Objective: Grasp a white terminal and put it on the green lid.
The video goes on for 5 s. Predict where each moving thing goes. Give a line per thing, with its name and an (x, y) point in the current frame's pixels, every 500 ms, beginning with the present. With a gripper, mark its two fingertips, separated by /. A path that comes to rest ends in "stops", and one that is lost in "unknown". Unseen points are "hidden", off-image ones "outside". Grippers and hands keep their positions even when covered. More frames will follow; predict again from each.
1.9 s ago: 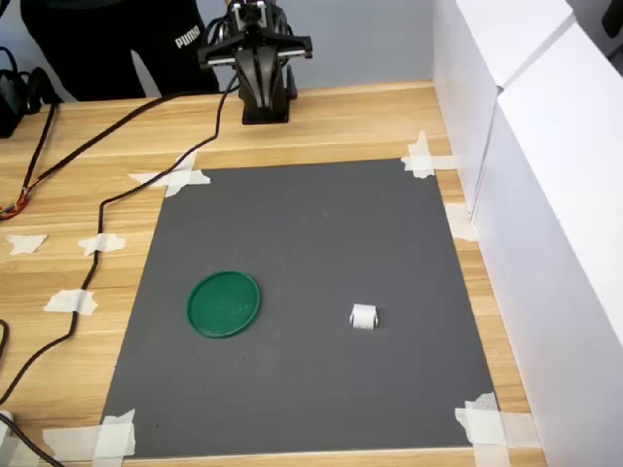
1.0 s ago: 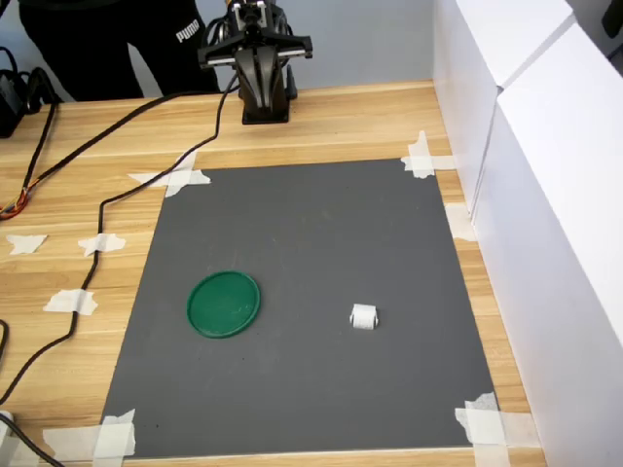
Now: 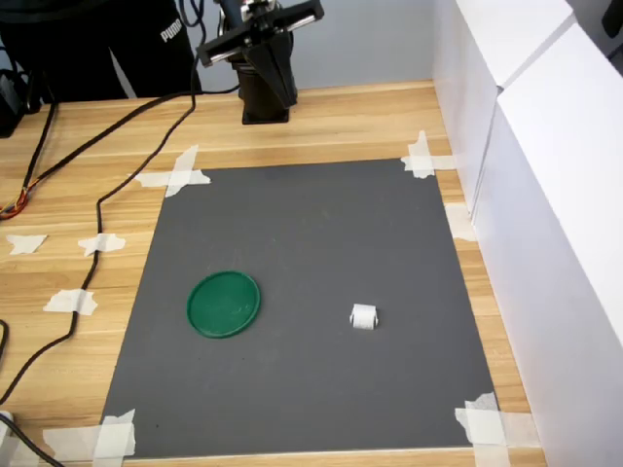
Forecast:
gripper: (290, 108)/(290, 108) (289, 104)/(289, 104) (334, 153)/(321, 161) (390, 145)/(362, 163) (377, 184)/(348, 208) (378, 220)/(348, 255) (387, 251)/(359, 289) (380, 273)/(353, 309) (373, 289)/(345, 322) (374, 295)/(346, 328) (376, 300)/(348, 333)

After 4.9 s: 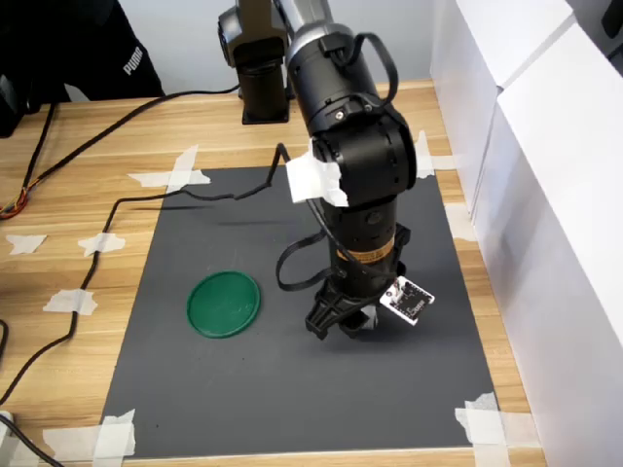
white terminal: (364, 316) (365, 316) (366, 316) (362, 308) (327, 282) (235, 275) (211, 267) (211, 290) (218, 299) stops
gripper: (376, 298)/(348, 331) (380, 298)/(351, 331) (377, 300)/(350, 330) (376, 298)/(354, 322) (344, 269)/(319, 293) (237, 268)/(202, 288) (221, 259)/(190, 275) (225, 280)/(196, 297) (233, 281)/(197, 304) (219, 257)/(179, 278) (204, 125)/(202, 126)

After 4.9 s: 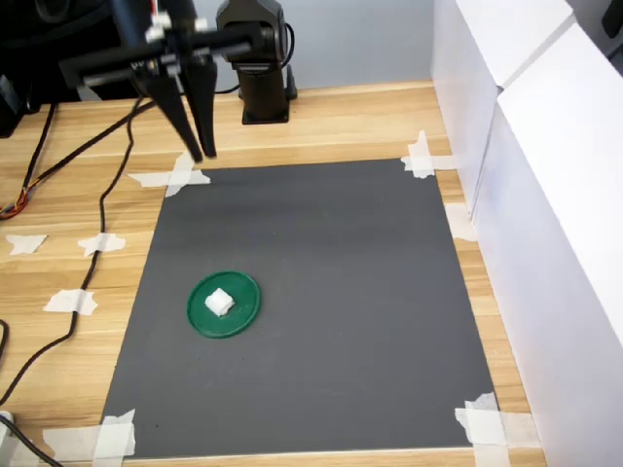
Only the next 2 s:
gripper: (209, 161)/(202, 163) (220, 47)/(220, 47) outside (238, 93)/(238, 93) (240, 82)/(240, 82)

